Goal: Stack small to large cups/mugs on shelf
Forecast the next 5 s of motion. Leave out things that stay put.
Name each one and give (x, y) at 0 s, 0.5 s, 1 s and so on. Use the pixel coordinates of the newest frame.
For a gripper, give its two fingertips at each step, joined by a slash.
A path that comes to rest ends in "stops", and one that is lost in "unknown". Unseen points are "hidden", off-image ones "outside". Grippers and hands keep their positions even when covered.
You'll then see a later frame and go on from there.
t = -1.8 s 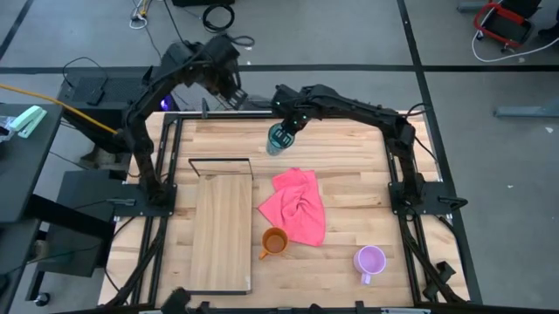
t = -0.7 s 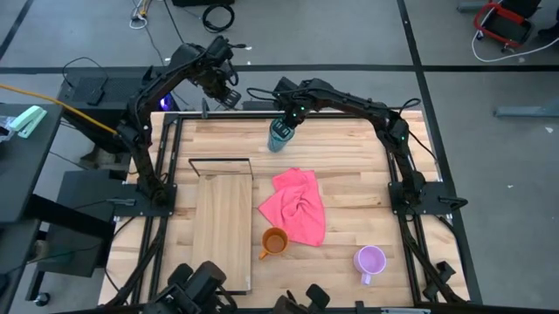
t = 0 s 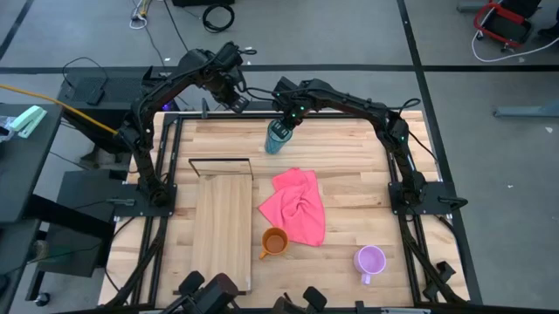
teal translucent cup: (278, 137) (276, 138) (275, 136) (274, 135) (276, 135) (276, 134) (276, 134) (269, 136) (261, 137) stops
robot's left gripper: (232, 104)/(235, 106) (232, 104)/(235, 106) (232, 104)/(234, 107) (230, 106)/(233, 108) (230, 105)/(234, 108) (230, 106)/(233, 108) (230, 106)/(233, 108) (230, 106)/(234, 109) (242, 115)/(245, 118) (248, 118)/(251, 121) (247, 117)/(251, 120)
robot's right gripper: (284, 128)/(284, 127) (279, 129)/(280, 127) (278, 129)/(281, 127) (278, 127)/(282, 124) (280, 121)/(284, 117) (303, 111)/(305, 109) (293, 126)/(293, 126) (282, 132)/(282, 132) (276, 144)/(276, 144) (268, 147)/(268, 147) (276, 147)/(276, 146)

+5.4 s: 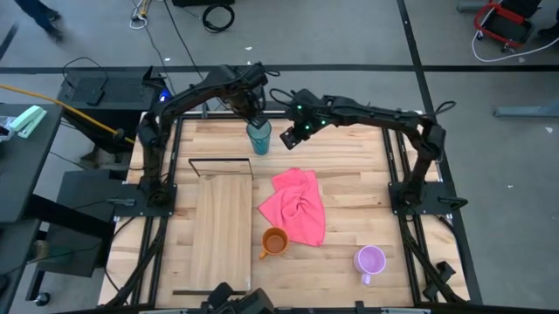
teal translucent cup: (259, 137) (259, 137) (259, 137) (259, 138) (261, 135) (256, 132) (243, 158) (233, 166) (224, 175) (220, 178) (220, 179)
robot's left gripper: (249, 118)/(253, 121) (249, 121)/(254, 125) (249, 122)/(252, 125) (250, 124)/(250, 125) (252, 121)/(253, 121) (242, 121)/(242, 121) (229, 146)/(229, 146) (209, 167)/(209, 167) (205, 169)/(206, 169) (210, 168)/(210, 168) (210, 169)/(211, 169)
robot's right gripper: (285, 141)/(285, 141) (288, 136)/(288, 136) (288, 137)/(288, 137) (289, 140)/(289, 140) (298, 143)/(298, 143) (318, 134)/(319, 134) (324, 141)/(324, 141) (324, 150)/(324, 149) stops

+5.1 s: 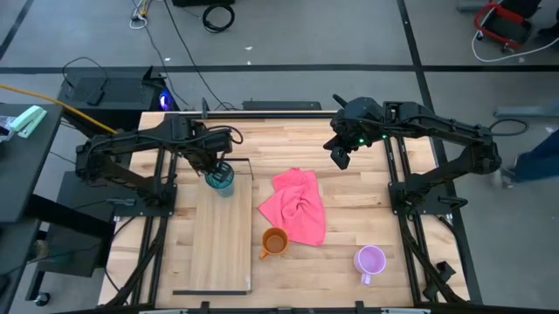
robot's left gripper: (211, 168)/(211, 169) (213, 171)/(213, 171) (211, 171)/(213, 172) (208, 171)/(212, 173) (213, 163)/(218, 165) (237, 182)/(241, 185) (259, 224)/(262, 227) (265, 230)/(268, 232) (269, 223)/(273, 227) (267, 229)/(272, 232) (258, 246)/(263, 249)
robot's right gripper: (324, 148)/(324, 148) (324, 148)/(324, 148) (324, 148)/(324, 148) (324, 149)/(324, 148) (324, 149)/(325, 148) (336, 163)/(336, 162) (340, 191)/(340, 190) (344, 199)/(344, 199) (339, 200)/(339, 199) (330, 205)/(330, 203) (318, 231)/(318, 231)

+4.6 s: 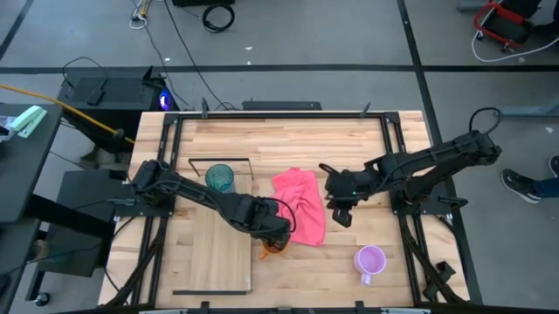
orange mug: (275, 242) (274, 240) (274, 238) (275, 235) (276, 230) (274, 226) (273, 225) (273, 226) (274, 228) stops
robot's left gripper: (266, 231)/(271, 234) (257, 250)/(262, 252) (261, 253)/(265, 255) (263, 251)/(266, 252) (262, 240)/(265, 241) (261, 234)/(264, 235) (261, 235)/(264, 236) (262, 234)/(265, 234) (262, 233)/(264, 234) (269, 230)/(271, 231) (269, 229)/(272, 230)
robot's right gripper: (328, 209)/(328, 208) (317, 231)/(317, 231) (308, 238)/(308, 237) (298, 242)/(298, 241) (289, 236)/(289, 235) (290, 226)/(290, 226) (284, 206)/(284, 205) (283, 211)/(283, 211) (288, 229)/(288, 229) (295, 217)/(295, 214) (298, 207)/(299, 201)

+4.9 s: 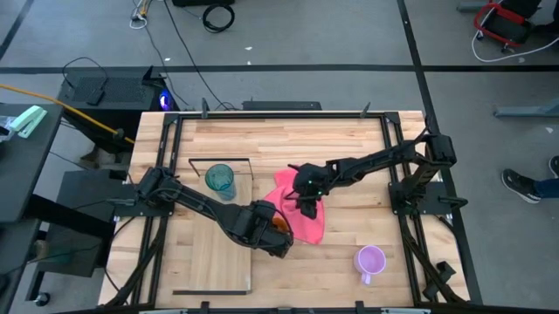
pink cloth: (295, 203) (295, 203) (295, 203) (295, 190) (296, 174) (296, 158) stops
robot's left gripper: (270, 229)/(272, 230) (270, 229)/(272, 230) (270, 230)/(272, 231) (270, 230)/(272, 231) (269, 230)/(272, 231) (269, 230)/(271, 231) (270, 230)/(271, 231) (262, 223)/(264, 224) (259, 220)/(265, 222) (264, 218)/(270, 221) (264, 221)/(270, 224)
robot's right gripper: (296, 208)/(297, 202) (301, 211)/(302, 204) (303, 213)/(305, 207) (303, 197)/(303, 197) (296, 165)/(296, 165) (306, 154)/(306, 154) (301, 156)/(305, 152) (301, 154)/(305, 149) (313, 171)/(315, 164) (315, 182)/(316, 175) (315, 183)/(317, 176)

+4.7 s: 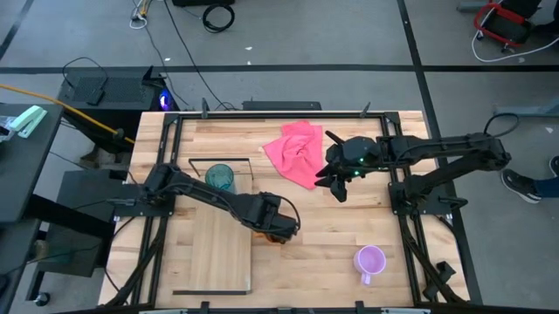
orange mug: (276, 230) (276, 230) (276, 230) (277, 230) (279, 231) (278, 234) (269, 241) (260, 249) (250, 259) (254, 244) (259, 224)
robot's left gripper: (264, 221)/(269, 224) (265, 221)/(270, 224) (266, 222)/(271, 226) (268, 224)/(269, 224) (272, 224)/(272, 224) (267, 218)/(267, 218) (260, 221)/(260, 221) (247, 242)/(248, 242) (243, 249)/(243, 249) (235, 251)/(236, 251) (247, 209)/(248, 209)
robot's right gripper: (315, 184)/(316, 176) (315, 183)/(317, 176) (315, 183)/(317, 176) (315, 183)/(317, 176) (316, 184)/(317, 176) (325, 181)/(326, 173) (334, 179)/(335, 172) (335, 180)/(336, 172) (335, 180)/(336, 172) (330, 178)/(331, 170) (328, 179)/(329, 171)

